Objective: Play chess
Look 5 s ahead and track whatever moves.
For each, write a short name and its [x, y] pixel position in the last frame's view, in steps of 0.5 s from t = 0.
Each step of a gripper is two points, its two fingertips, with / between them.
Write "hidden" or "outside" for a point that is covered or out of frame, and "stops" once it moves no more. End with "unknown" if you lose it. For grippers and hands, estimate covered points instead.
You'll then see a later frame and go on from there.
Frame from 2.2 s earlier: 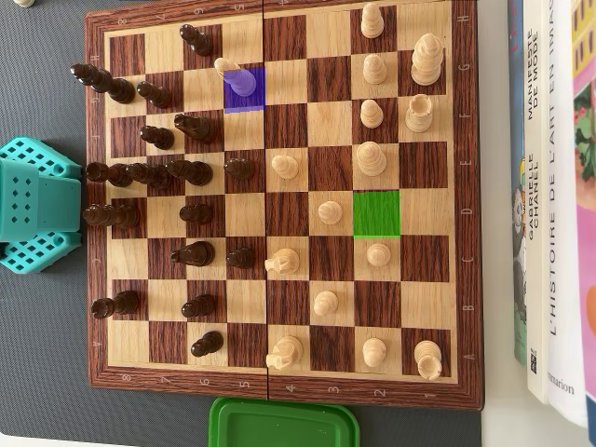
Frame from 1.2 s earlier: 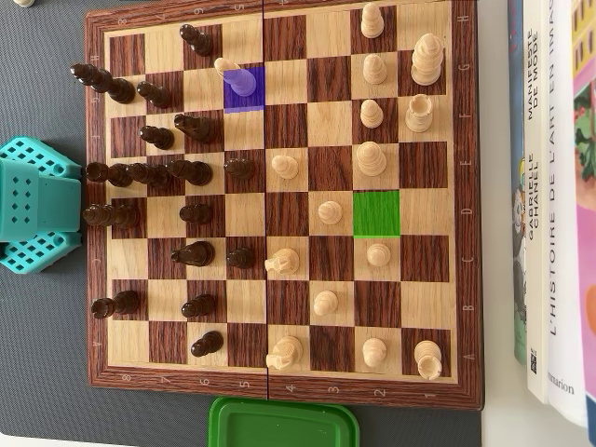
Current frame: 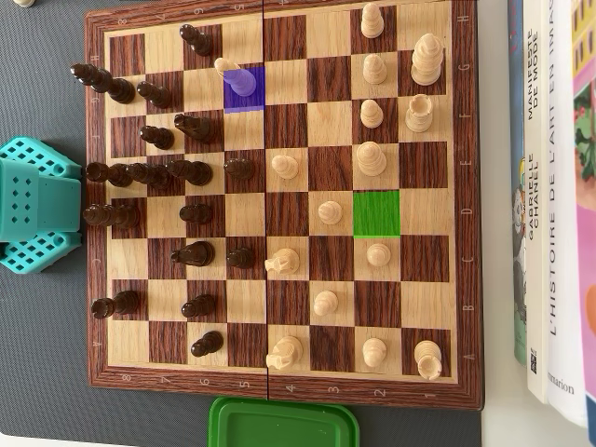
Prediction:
gripper: outside outside outside outside outside outside outside [66, 120]/[62, 96] [101, 91]/[120, 65] [131, 81]/[155, 56] [171, 60]/[197, 36]

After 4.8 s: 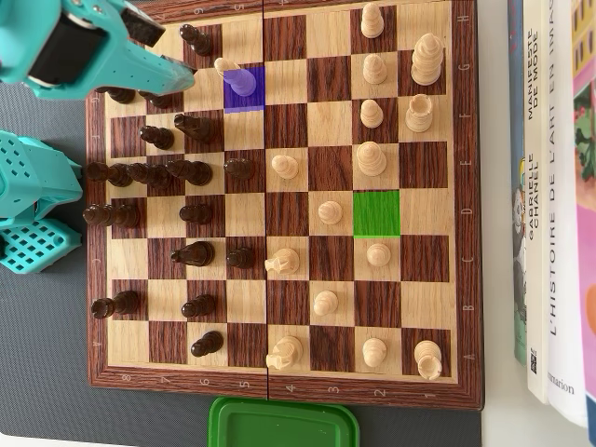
gripper: [159, 66]/[184, 41] [183, 64]/[210, 42] [201, 73]/[229, 53] [210, 78]/[238, 59] [213, 79]/[241, 60] [222, 80]/[250, 62] [222, 80]/[250, 62] [222, 80]/[241, 68] [222, 79]/[228, 75] [221, 75]/[227, 70] [225, 88]/[232, 83]

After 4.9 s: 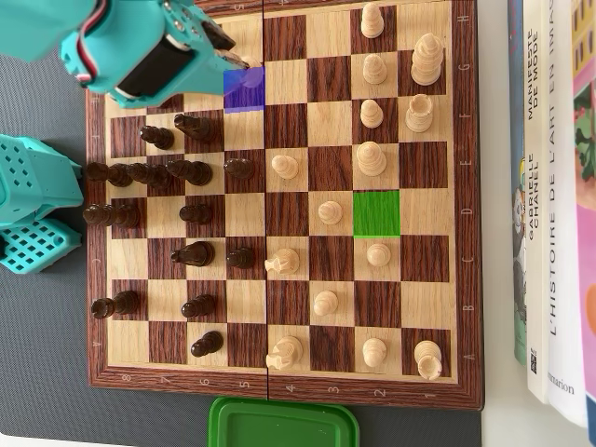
white chess bishop: [240, 69] [258, 93] [290, 116] [329, 160] [352, 195] hidden hidden hidden hidden hidden hidden
gripper: [224, 80]/[230, 76] [238, 114]/[245, 110] [274, 133]/[282, 130] [308, 175]/[316, 173] [328, 207]/[337, 207] [344, 221]/[352, 221] [353, 229]/[362, 229] [342, 228]/[350, 228] [347, 229]/[355, 229] [354, 223]/[362, 223] [353, 221]/[362, 221]

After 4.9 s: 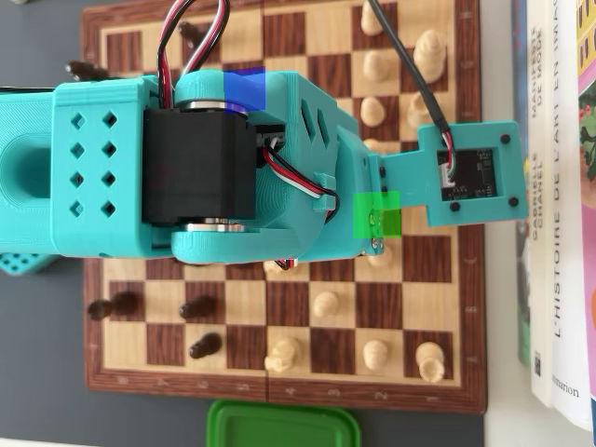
gripper: [353, 221]/[362, 221] [353, 221]/[362, 221] [353, 221]/[362, 221] [355, 222]/[363, 222] [354, 219]/[373, 219] [355, 219]/[374, 218] [348, 216]/[369, 215] [311, 210]/[332, 209] [291, 206]/[309, 204] [293, 201]/[299, 196] [177, 157]/[139, 144]

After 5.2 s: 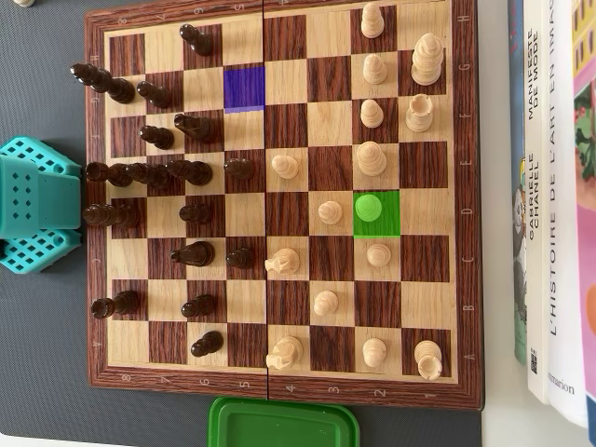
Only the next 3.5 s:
gripper: [11, 131]/outside outside outside outside outside stops

